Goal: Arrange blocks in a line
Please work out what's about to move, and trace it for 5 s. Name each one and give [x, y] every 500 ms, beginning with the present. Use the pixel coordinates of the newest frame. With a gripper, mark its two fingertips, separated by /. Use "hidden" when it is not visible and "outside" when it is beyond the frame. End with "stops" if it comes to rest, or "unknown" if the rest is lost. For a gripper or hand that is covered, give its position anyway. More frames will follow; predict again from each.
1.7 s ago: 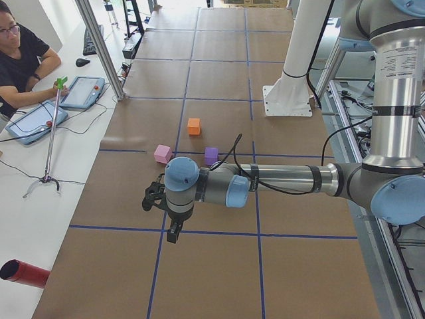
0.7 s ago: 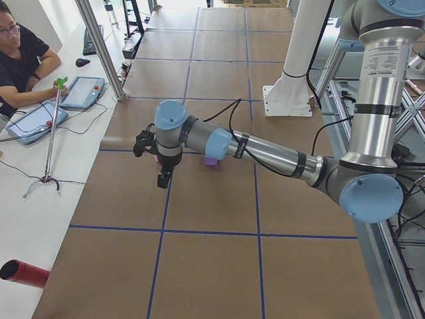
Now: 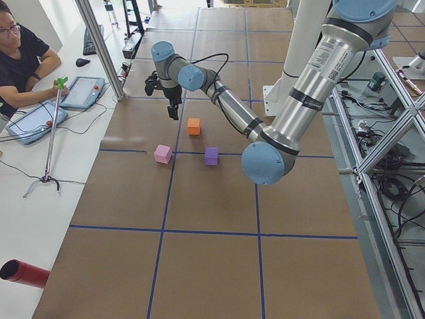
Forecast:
orange cube: [194, 126] [194, 126] [194, 126] [194, 126] [194, 126] [194, 126] [194, 126] [190, 118] [189, 114] [190, 115] [187, 127]
black robot gripper: [175, 120]/[171, 116] [190, 118]/[186, 113] [192, 123]/[190, 117] [193, 128]/[192, 122] [194, 129]/[193, 123] [194, 131]/[193, 124] [192, 130]/[194, 124] [188, 123]/[190, 116] [187, 119]/[188, 112] [187, 121]/[189, 114] [184, 132]/[186, 126]

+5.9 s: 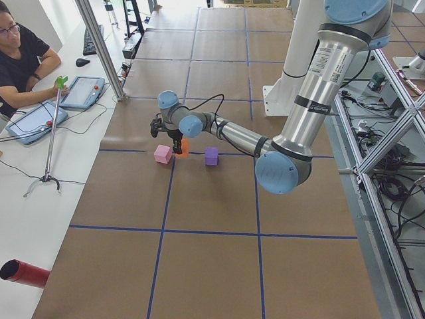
orange cube: [182, 148] [185, 151] [188, 154] stops
black robot gripper: [178, 154]/[181, 146] [181, 156]/[184, 149] [184, 159]/[187, 152] [185, 160]/[187, 152] [185, 160]/[188, 152] [184, 161]/[186, 152] [176, 162]/[178, 154] [167, 164]/[170, 156] [165, 186]/[169, 178] [166, 215]/[170, 206] [166, 242]/[171, 232]

